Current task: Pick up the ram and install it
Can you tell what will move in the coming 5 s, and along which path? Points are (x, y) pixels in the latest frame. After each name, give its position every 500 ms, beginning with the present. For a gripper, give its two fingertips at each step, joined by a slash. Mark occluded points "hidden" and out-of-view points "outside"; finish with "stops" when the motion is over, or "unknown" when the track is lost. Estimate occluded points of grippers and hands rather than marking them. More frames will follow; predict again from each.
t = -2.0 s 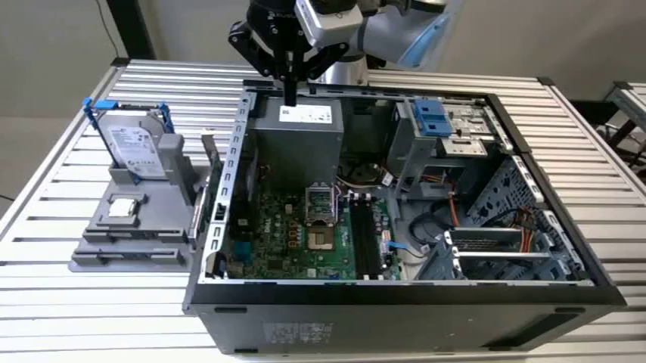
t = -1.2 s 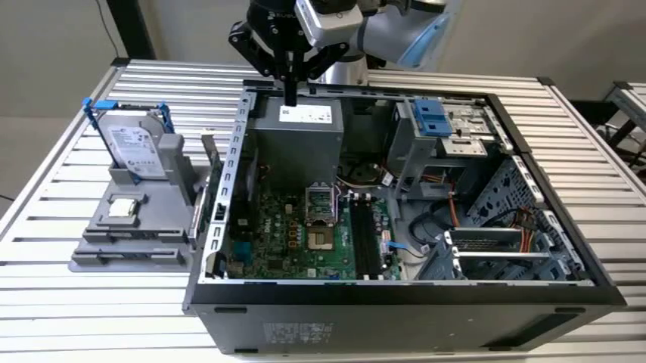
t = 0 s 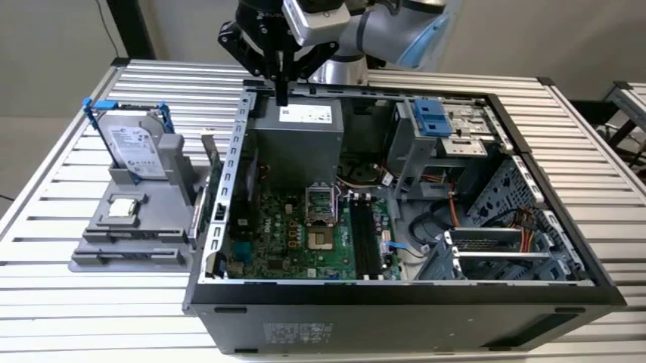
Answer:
gripper: (284, 103)/(284, 103) (278, 103)/(278, 103) (271, 102)/(271, 102) (264, 102)/(264, 102) (256, 102)/(256, 102) (249, 102)/(249, 102) (239, 101)/(239, 101) (228, 101)/(228, 101) (216, 101)/(216, 101) (203, 100)/(203, 100) (191, 100)/(191, 100)

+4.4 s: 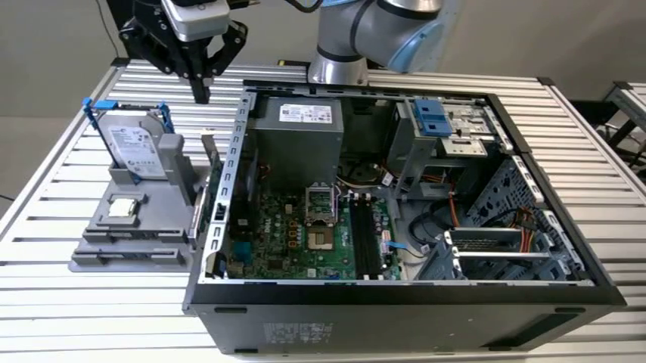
gripper: (206, 100)/(206, 100) (193, 100)/(193, 100) (181, 100)/(181, 100) (170, 99)/(170, 99) (159, 99)/(159, 99) (147, 99)/(147, 99) (135, 98)/(135, 98) (123, 98)/(123, 98) (110, 98)/(110, 98) (99, 97)/(99, 97) (91, 97)/(91, 97)

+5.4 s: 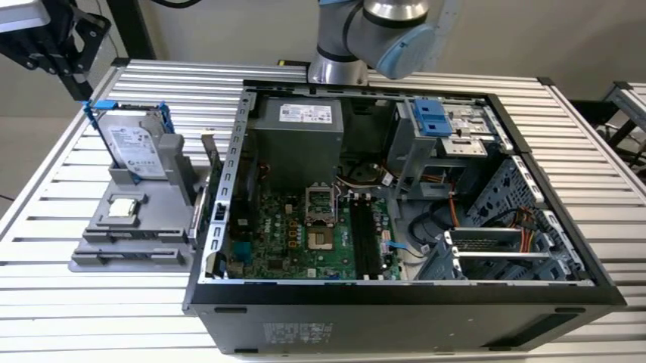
gripper: (87, 97)/(87, 97) (83, 97)/(83, 97) (83, 97)/(83, 97) (83, 98)/(83, 98) (81, 102)/(81, 102) (79, 107)/(79, 107) (77, 113)/(77, 113) (73, 119)/(73, 119) (69, 126)/(69, 126) (65, 133)/(65, 133) (61, 140)/(61, 140)

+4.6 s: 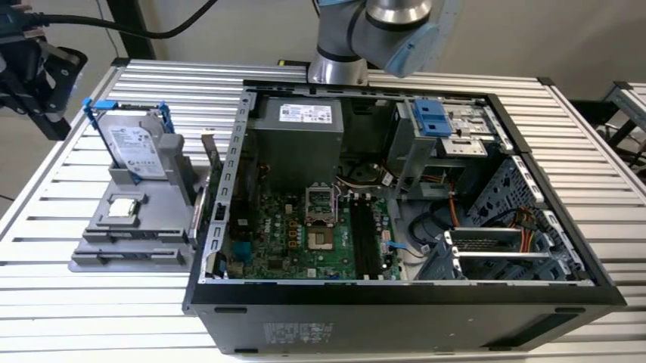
gripper: (64, 135)/(64, 135) (60, 141)/(60, 141) (56, 148)/(56, 148) (54, 151)/(54, 151) stops

